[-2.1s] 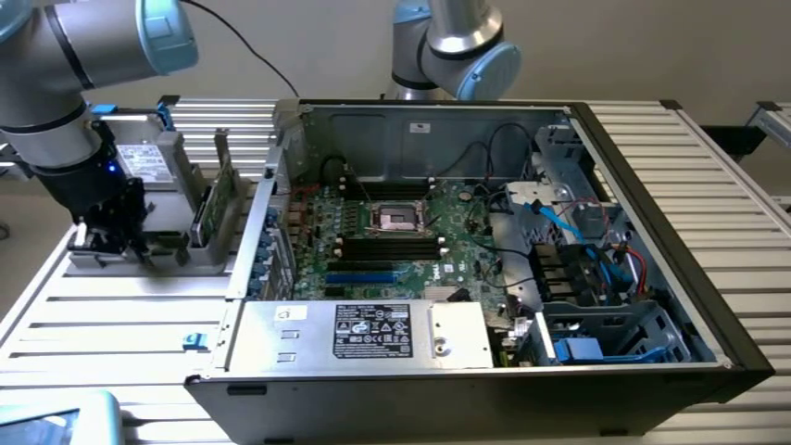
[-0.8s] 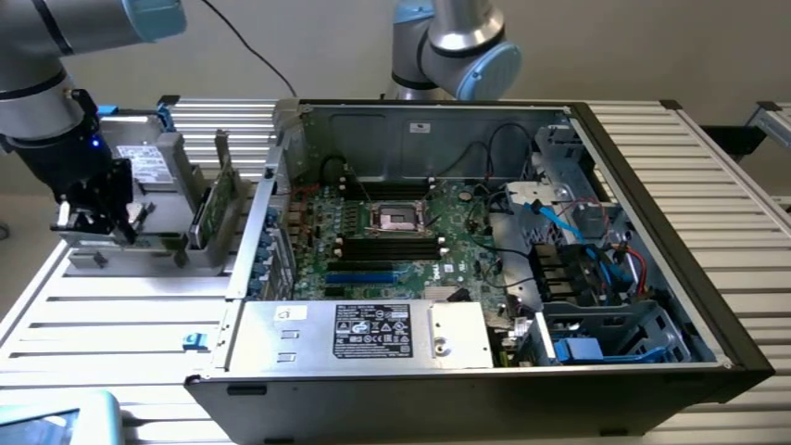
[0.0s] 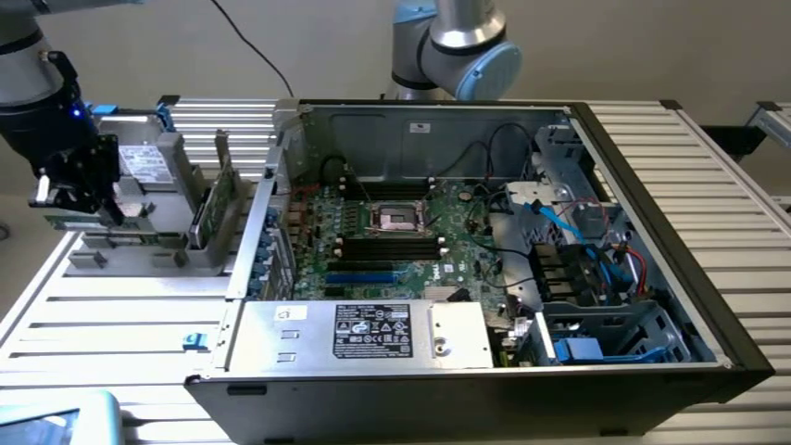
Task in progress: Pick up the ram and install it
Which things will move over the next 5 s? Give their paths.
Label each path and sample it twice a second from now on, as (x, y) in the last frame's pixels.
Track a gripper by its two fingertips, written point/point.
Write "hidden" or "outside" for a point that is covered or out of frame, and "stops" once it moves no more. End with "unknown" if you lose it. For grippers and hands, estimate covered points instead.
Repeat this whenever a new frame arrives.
green RAM stick: (100, 225) (91, 212) (84, 198) (79, 184) (82, 171) (96, 161) (110, 152) (129, 148) (147, 145) (163, 140) (181, 137)
gripper: (114, 221)/(112, 223) (105, 208)/(104, 210) (97, 195)/(95, 196) (94, 180)/(92, 182) (100, 166)/(98, 168) (113, 157)/(112, 159) (129, 148)/(127, 150) (148, 144)/(147, 146) (169, 143)/(167, 145) (181, 136)/(179, 137) (200, 132)/(199, 133)

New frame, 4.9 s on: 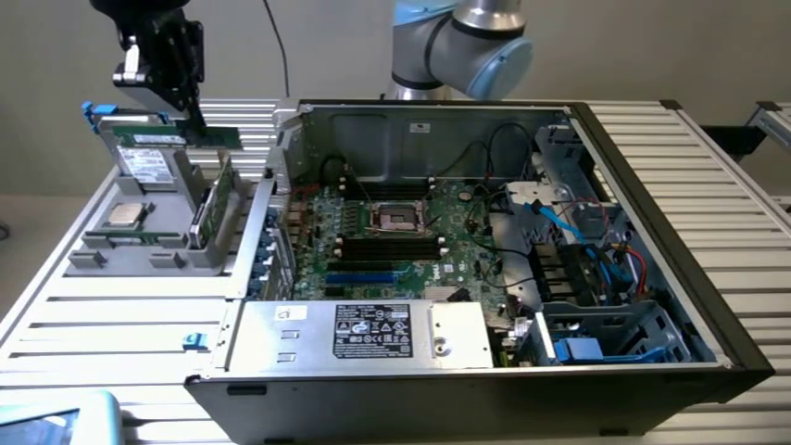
green RAM stick: (177, 137) (198, 135) (219, 135) (241, 135) (263, 132) (283, 130) (303, 127) (322, 125) (339, 123) (356, 121) (372, 119)
gripper: (196, 132)/(195, 134) (217, 131)/(216, 133) (239, 130)/(238, 132) (261, 130)/(260, 132) (283, 129)/(282, 131) (303, 126)/(302, 128) (322, 124)/(321, 125) (342, 122)/(342, 123) (360, 120)/(360, 122) (377, 118)/(377, 120) (391, 114)/(391, 116)

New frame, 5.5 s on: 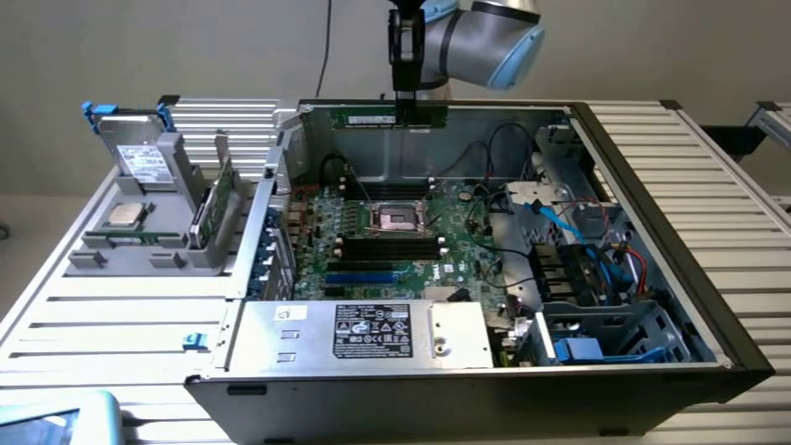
green RAM stick: (389, 117) (389, 117) (389, 117) (389, 118) (389, 120) (390, 124) (390, 129) (391, 134) (391, 138) stops
gripper: (405, 112)/(405, 114) (406, 112)/(406, 113) (406, 112)/(406, 113) (405, 112)/(405, 113) (405, 113)/(405, 114) (405, 117)/(405, 118) (405, 121)/(406, 123) (407, 128)/(408, 129) (406, 133)/(407, 135) stops

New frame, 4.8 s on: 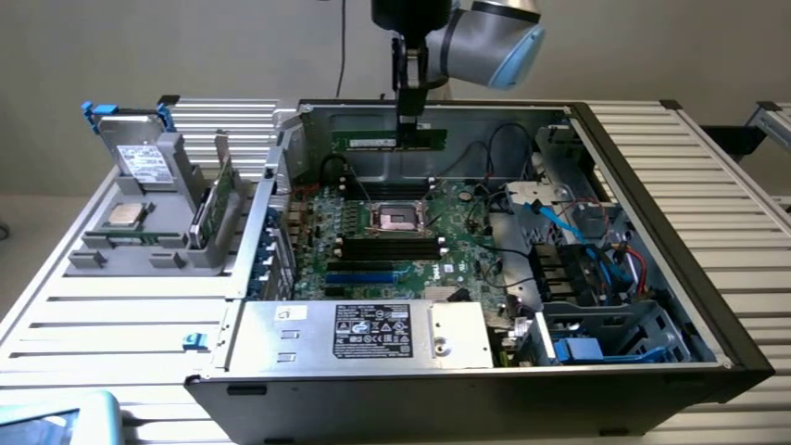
green RAM stick: (389, 141) (389, 145) (391, 151) (391, 156) (391, 161) (392, 167) (392, 174) (392, 180) (392, 187) (392, 192) (392, 198)
gripper: (406, 135)/(406, 137) (406, 140)/(406, 141) (406, 146)/(407, 147) (407, 151)/(407, 153) (408, 157)/(408, 158) (408, 162)/(409, 164) (409, 170)/(409, 171) (408, 177)/(409, 178) (409, 182)/(409, 184) (409, 187)/(409, 189) (409, 194)/(409, 195)

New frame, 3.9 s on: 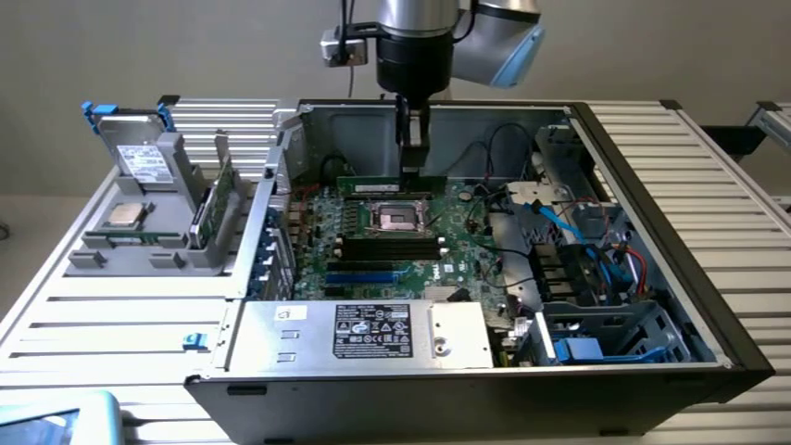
green RAM stick: (392, 185) (392, 191) (392, 197) (393, 202) (393, 208) (394, 212) (394, 217) (394, 221) (394, 224) stops
gripper: (408, 181)/(409, 183) (409, 186)/(409, 188) (409, 192)/(409, 194) (409, 199)/(409, 200) (409, 204)/(409, 206) (409, 208)/(409, 210) (410, 213)/(410, 214) (409, 218)/(409, 220) stops

